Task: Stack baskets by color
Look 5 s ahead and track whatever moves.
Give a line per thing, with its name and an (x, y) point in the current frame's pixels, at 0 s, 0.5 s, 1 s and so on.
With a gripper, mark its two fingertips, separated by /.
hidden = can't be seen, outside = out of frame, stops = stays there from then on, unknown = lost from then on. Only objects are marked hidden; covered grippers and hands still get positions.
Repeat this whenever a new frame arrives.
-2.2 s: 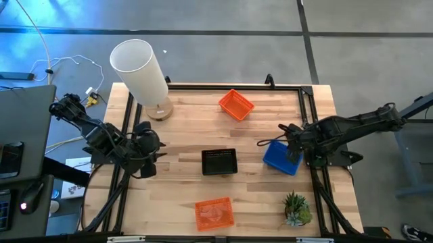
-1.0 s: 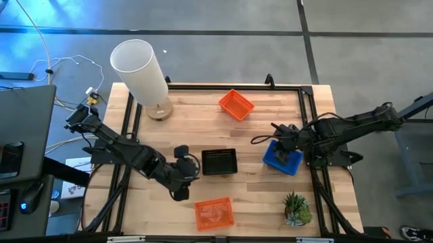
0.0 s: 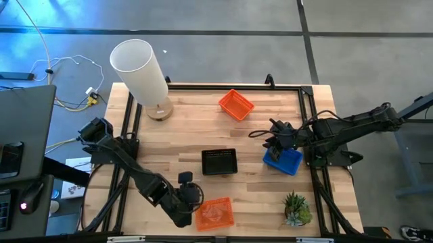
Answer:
orange plastic basket: (214, 213) (214, 213) (214, 213) (214, 212) (217, 205) (221, 192) (221, 176) (216, 166) (211, 163) (209, 159) (210, 158)
robot's left gripper: (200, 196)/(200, 203) (201, 199)/(201, 206) (202, 199)/(202, 203) (204, 198)/(204, 198) (207, 193)/(207, 193) (212, 179)/(212, 179) (212, 163)/(212, 163) (206, 153)/(206, 153) (200, 152)/(200, 152) (198, 147)/(198, 147) (197, 145)/(197, 145)
robot's right gripper: (263, 145)/(265, 142) (263, 144)/(265, 140) (263, 144)/(266, 141) (263, 144)/(266, 141) (263, 145)/(266, 141) (256, 144)/(257, 140) (251, 134)/(252, 130) (251, 133)/(253, 129) (243, 131)/(246, 125) (226, 135)/(228, 127) (220, 146)/(220, 138)

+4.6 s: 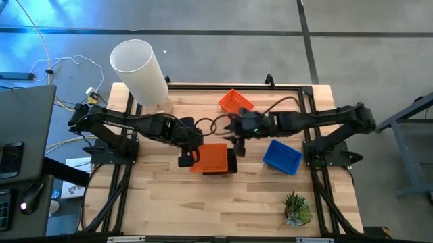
orange plastic basket: (209, 158) (210, 158) (212, 157) (215, 152) (218, 144) (221, 132) (227, 112) (233, 99) stops
robot's left gripper: (197, 146)/(197, 146) (198, 145)/(198, 145) (202, 144)/(202, 144) (203, 143)/(203, 145) (199, 138)/(200, 143) (193, 134)/(194, 139) (190, 133)/(191, 138) (189, 137)/(190, 141) stops
robot's right gripper: (223, 137)/(225, 129) (219, 147)/(219, 139) (220, 144)/(220, 142) (221, 143)/(221, 143) (228, 137)/(228, 137) (235, 126)/(235, 126) (241, 107)/(241, 107) (247, 97)/(247, 97) (248, 94)/(248, 94) (249, 96)/(249, 96) (248, 100)/(248, 100)

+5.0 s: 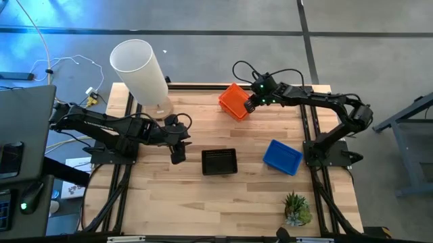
robot's left gripper: (190, 138)/(191, 142) (190, 137)/(191, 142) (190, 141)/(191, 146) (192, 146)/(193, 151) stops
robot's right gripper: (248, 100)/(248, 100) (249, 100)/(249, 100) (247, 101)/(250, 99) (246, 101)/(249, 98) (235, 120)/(238, 117) (233, 126)/(236, 123) (239, 119)/(242, 116) (245, 113)/(249, 110) (248, 115)/(252, 112) (254, 127)/(257, 123) (268, 143)/(272, 139)

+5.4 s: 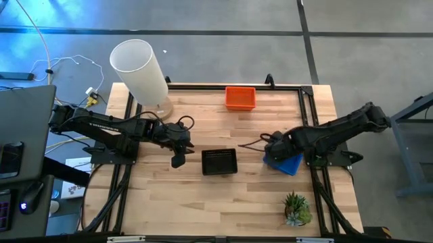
blue plastic basket: (282, 157) (282, 157) (282, 157) (283, 157) (284, 153) (285, 142) (283, 129) (281, 118) (280, 111) (280, 108) (281, 105)
robot's right gripper: (277, 157)/(281, 153) (282, 161)/(287, 158) (283, 162)/(288, 158) (284, 157)/(289, 154) (284, 149)/(289, 145) (280, 136)/(284, 133) (277, 125)/(281, 122) (273, 115)/(278, 113) (273, 107)/(278, 106) (273, 103)/(278, 103) (275, 100)/(280, 100)

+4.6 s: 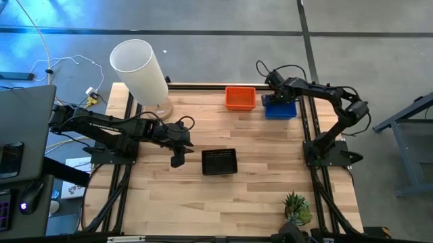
black plastic basket: (219, 162) (219, 162) (219, 162) (219, 162) (220, 162) (223, 161) (225, 159) (228, 158) (230, 157) (233, 157) (238, 157)
robot's left gripper: (193, 146)/(193, 151) (193, 148)/(193, 153) (193, 158)/(193, 163) (191, 166)/(191, 171) (192, 168)/(192, 173) (199, 167)/(200, 172) (207, 161)/(208, 165) (211, 154)/(212, 158) (209, 153)/(210, 157) (213, 156)/(214, 160) (218, 155)/(219, 159)
robot's right gripper: (273, 103)/(278, 102) (275, 99)/(280, 99) (277, 98)/(281, 98) (276, 100)/(281, 98) (269, 112)/(273, 110) (265, 119)/(270, 117) (265, 121)/(269, 119) (264, 123)/(268, 121) (264, 124)/(268, 121) (264, 123)/(268, 121) (257, 127)/(261, 124)

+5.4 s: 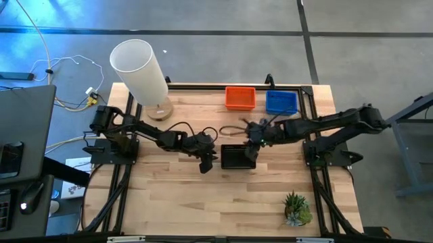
black plastic basket: (238, 157) (238, 157) (238, 157) (239, 151) (240, 140) (241, 134) (241, 130) stops
robot's left gripper: (216, 154)/(217, 158) (208, 151)/(209, 155) (203, 145)/(204, 150) (202, 145)/(203, 150) (202, 146)/(203, 150) (202, 145)/(203, 150) (202, 145)/(203, 150) (201, 154)/(201, 158) (201, 157)/(201, 161) (192, 150)/(192, 154) (182, 147)/(181, 152)
robot's right gripper: (244, 142)/(246, 137) (238, 150)/(239, 145) (237, 149)/(238, 144) (239, 144)/(240, 139) (241, 134)/(243, 129) (241, 126)/(242, 121) (238, 121)/(239, 116) (236, 121)/(238, 116) (236, 138)/(237, 132) (245, 143)/(246, 137) (261, 137)/(262, 132)

